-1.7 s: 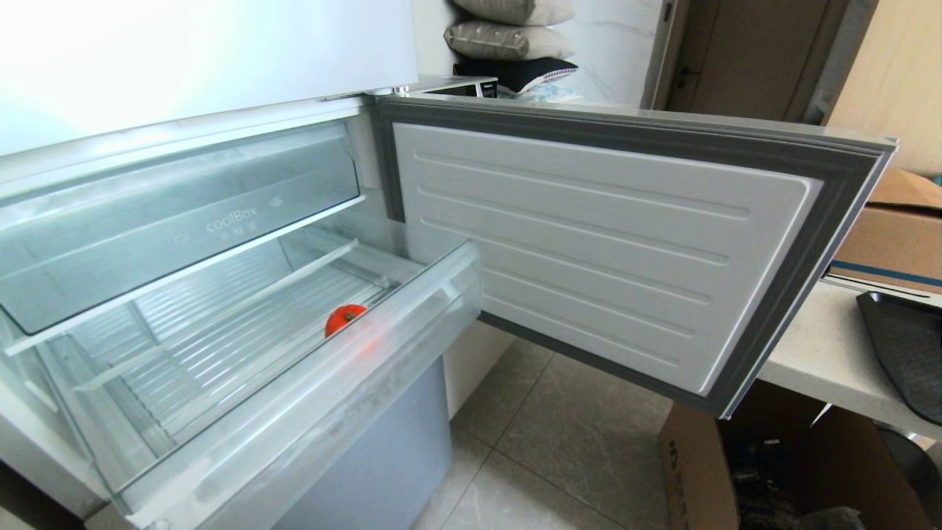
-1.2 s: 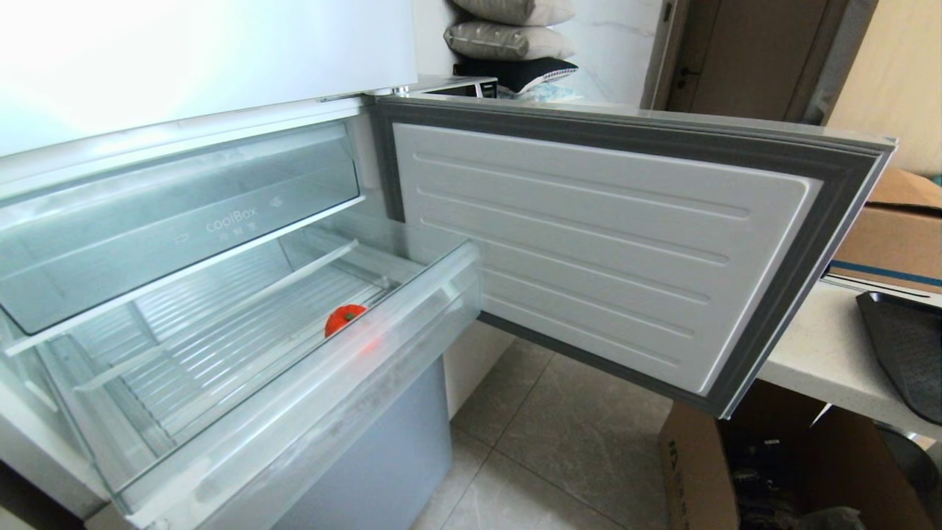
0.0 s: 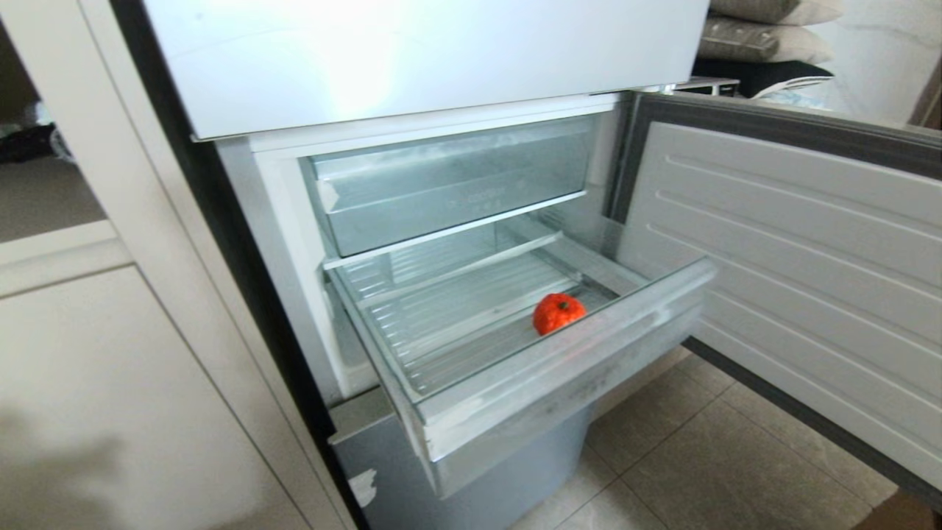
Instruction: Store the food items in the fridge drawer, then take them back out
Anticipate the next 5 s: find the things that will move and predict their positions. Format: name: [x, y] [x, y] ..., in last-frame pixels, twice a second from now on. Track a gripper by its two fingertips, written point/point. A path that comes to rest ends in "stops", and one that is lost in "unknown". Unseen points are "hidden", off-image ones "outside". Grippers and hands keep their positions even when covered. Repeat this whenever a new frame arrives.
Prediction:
red apple: hidden hidden hidden hidden hidden [745, 300] [737, 306] [704, 335] [646, 364] [622, 364] [623, 367]
small orange pumpkin: [561, 318] [668, 339] [761, 358] stops
clear plastic fridge drawer: [511, 337] [622, 348] [718, 358] stops
silver fridge door: [807, 269] [854, 275] [895, 280] stops
black robot gripper: outside outside outside outside outside [706, 302]/[720, 287] [699, 308]/[712, 293] [692, 314]/[704, 301] [736, 310]/[746, 304] [793, 308]/[804, 303] outside

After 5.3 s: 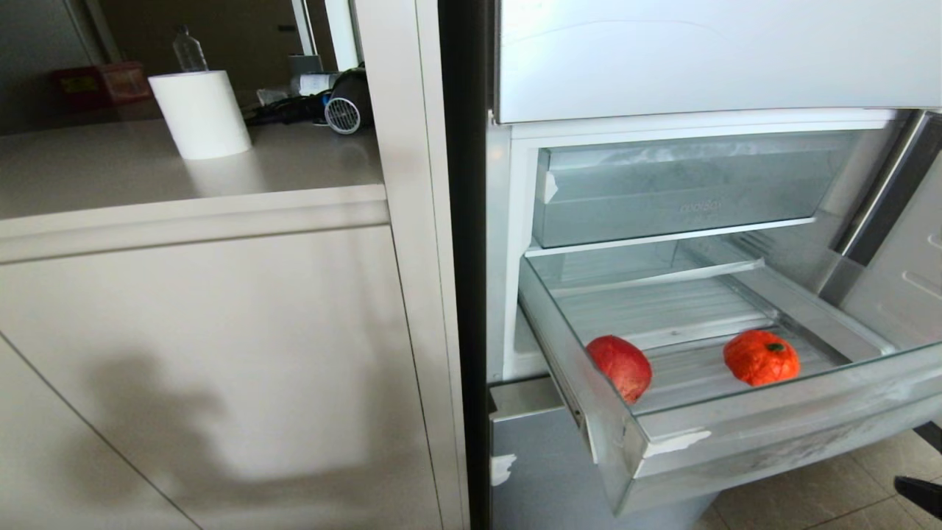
red apple: [615, 370] [611, 366] [598, 345] [570, 299] [556, 275] [552, 273] stops
small orange pumpkin: [761, 358] [756, 354] [735, 336] [688, 296] [662, 272] [657, 270] stops
clear plastic fridge drawer: [718, 358] [713, 354] [699, 338] [674, 307] [664, 290] [661, 286] stops
black robot gripper: [895, 483]/[899, 478] [836, 428]/[841, 424] [781, 378]/[786, 375] [724, 329]/[728, 326] [695, 305]/[699, 302] [680, 292]/[684, 289] [674, 289]/[679, 286] [685, 305]/[690, 302] [699, 319]/[703, 316] [713, 333]/[717, 330] [723, 343]/[727, 340]

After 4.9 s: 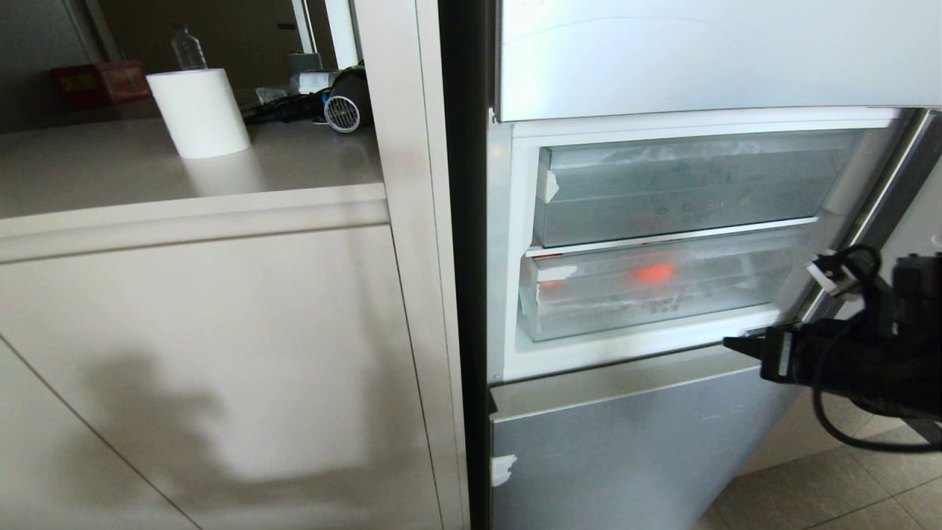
red apple: [549, 272] [549, 272] [549, 272] [548, 272] [451, 276] [312, 293] [221, 314] [200, 319] stops
small orange pumpkin: [652, 268] [652, 268] [652, 268] [649, 269] [552, 261] [421, 261] [343, 269] [325, 271] stops
clear plastic fridge drawer: [658, 281] [658, 281] [658, 281] [656, 281] [547, 276] [397, 282] [307, 296] [287, 300] stops
silver fridge door: [895, 280] [895, 280] [895, 280] [893, 280] [842, 273] [767, 266] [708, 255] [693, 252] stops

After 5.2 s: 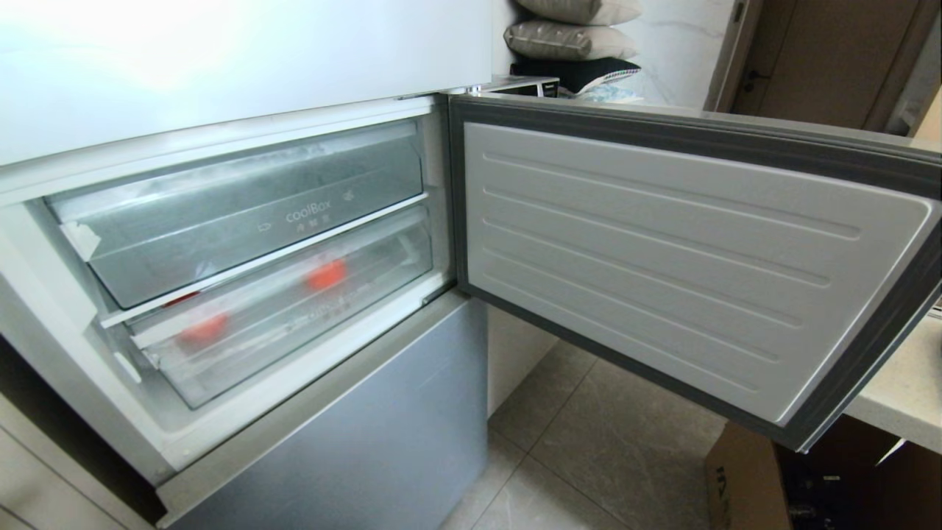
silver fridge door: [693, 252] [693, 252] [693, 252] [693, 252] [693, 252] [693, 252] [693, 252] [694, 254] [695, 259] [696, 274] [689, 294]

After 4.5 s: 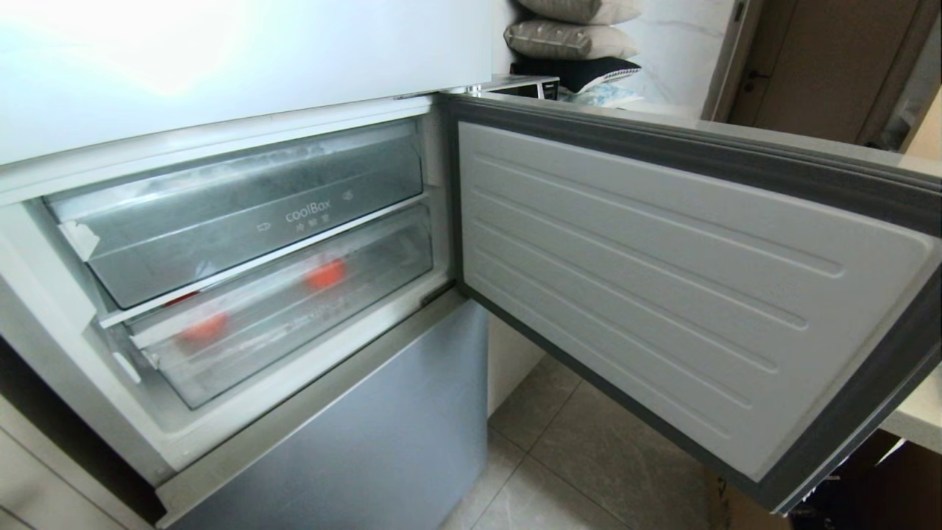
silver fridge door: [696, 275] [688, 296] [680, 316] [670, 328] [659, 335] [641, 337] [456, 344] [287, 326] [256, 300] [248, 284] [246, 281]
black robot gripper: outside outside outside outside [751, 322]/[754, 317] [703, 312]/[706, 306] [522, 291]/[525, 286] [417, 258]/[420, 252] [344, 268]/[349, 262] [355, 280]/[360, 274] [455, 315]/[460, 308]

